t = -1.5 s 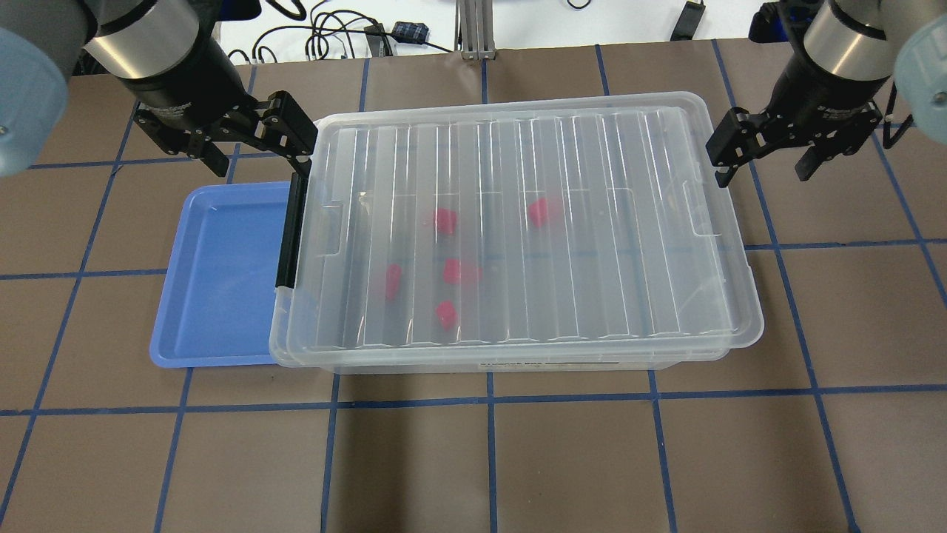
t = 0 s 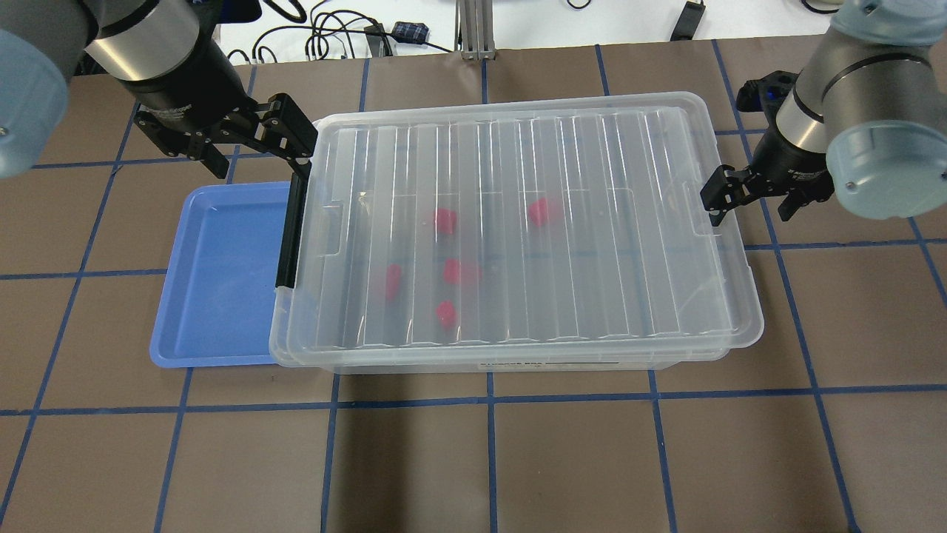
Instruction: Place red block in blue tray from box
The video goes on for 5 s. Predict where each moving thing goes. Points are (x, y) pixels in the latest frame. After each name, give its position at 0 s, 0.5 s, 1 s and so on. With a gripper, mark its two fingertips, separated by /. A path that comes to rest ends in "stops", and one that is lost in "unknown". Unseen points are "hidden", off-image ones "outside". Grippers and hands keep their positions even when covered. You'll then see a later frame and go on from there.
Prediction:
clear plastic box lid: (518, 224) (541, 224) (566, 223) (592, 221) (610, 221) (626, 222) (639, 222) (648, 223) (664, 224) (672, 224) (673, 223)
robot's left gripper: (229, 172)/(305, 173) (229, 172)/(305, 173) (229, 172)/(305, 173) (229, 173)/(305, 173) (230, 180)/(304, 185) (241, 184)/(302, 210) (264, 182)/(297, 229) (299, 189)/(304, 245) (335, 208)/(331, 261) (364, 228)/(358, 279) (379, 241)/(375, 290)
robot's right gripper: (715, 220)/(779, 216) (742, 218)/(807, 215) (764, 218)/(828, 215) (790, 222)/(855, 216) (813, 221)/(878, 215) (826, 216)/(891, 208) (841, 219)/(906, 212) (853, 220)/(919, 212) (866, 223)/(931, 214) (875, 222)/(940, 213) (878, 216)/(945, 208)

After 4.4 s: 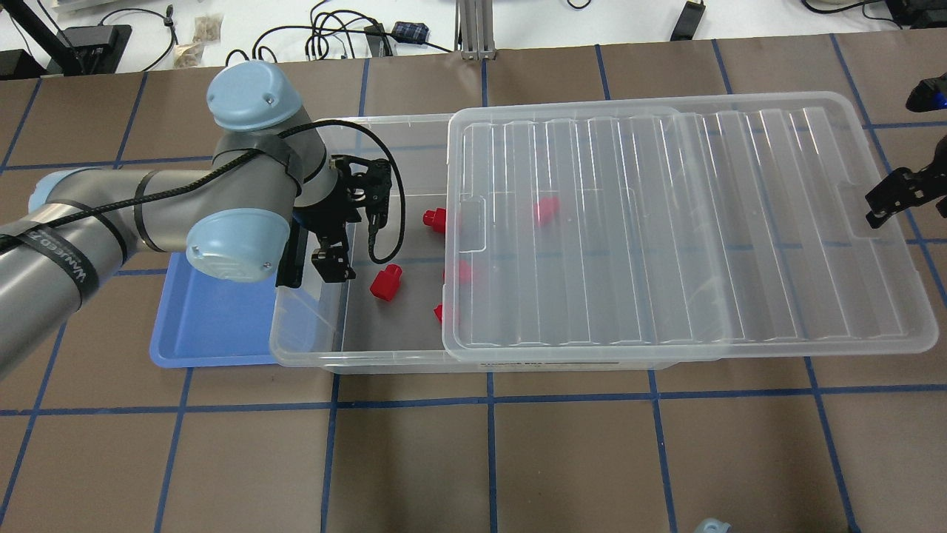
red block: (386, 281) (386, 281) (386, 281) (386, 281) (386, 281) (390, 280) (383, 254) (357, 209) (319, 187) (249, 198) (206, 233)
robot's left gripper: (355, 223)/(349, 275) (377, 238)/(373, 287) (381, 247)/(377, 296) (385, 257)/(381, 304) (389, 263)/(386, 309) (391, 271)/(391, 302) (384, 247)/(385, 279) (357, 198)/(360, 232) (316, 179)/(327, 213) (235, 181)/(264, 202) (183, 241)/(222, 239)
robot's right gripper: (874, 222)/(940, 213) (876, 219)/(942, 211) (881, 213)/outside (879, 211)/(946, 202) (878, 211)/(944, 202) (877, 211)/(943, 202) (877, 210)/(944, 201) (901, 184)/outside (915, 203)/outside (904, 211)/outside (882, 216)/outside

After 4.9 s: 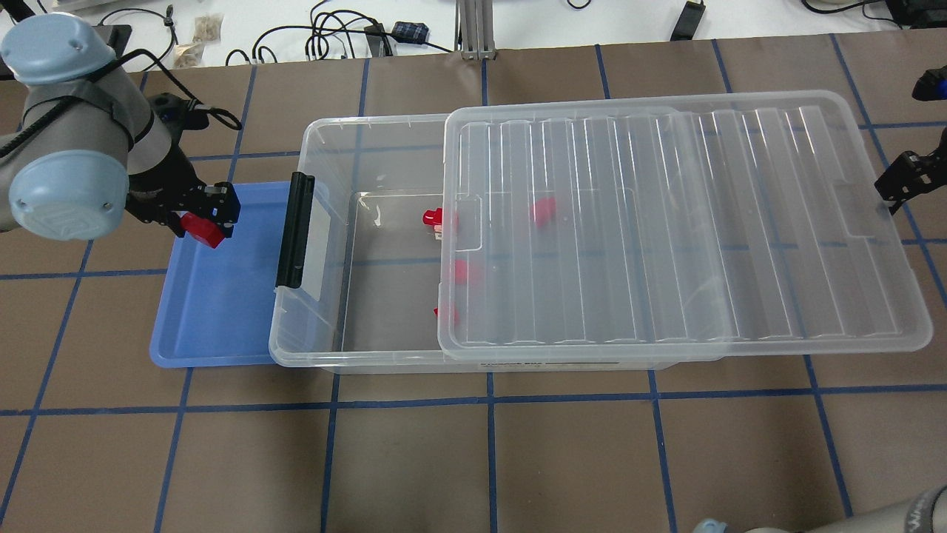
clear plastic box lid: (666, 222) (645, 221) (611, 221) (579, 222) (558, 223) (539, 223) (523, 224) stops
red block: (204, 228) (213, 260) (227, 270) (240, 274) stops
robot's left gripper: (188, 232)/(227, 232) (197, 268)/(232, 262) (215, 275)/(248, 269) (206, 272)/(252, 263) (184, 224)/(241, 217) (173, 169)/(245, 160) (212, 163)/(288, 155) (246, 177)/(324, 173) (255, 182)/(332, 177) stops
robot's right gripper: (886, 215)/outside (861, 212)/(927, 211) (829, 203)/(894, 203) (795, 199)/(860, 201) (765, 198)/(829, 198) (743, 195)/(807, 197) (733, 193)/(797, 198) (738, 181)/(802, 184) (737, 123)/(811, 119) (651, 159)/(730, 150) (673, 160)/(753, 156)

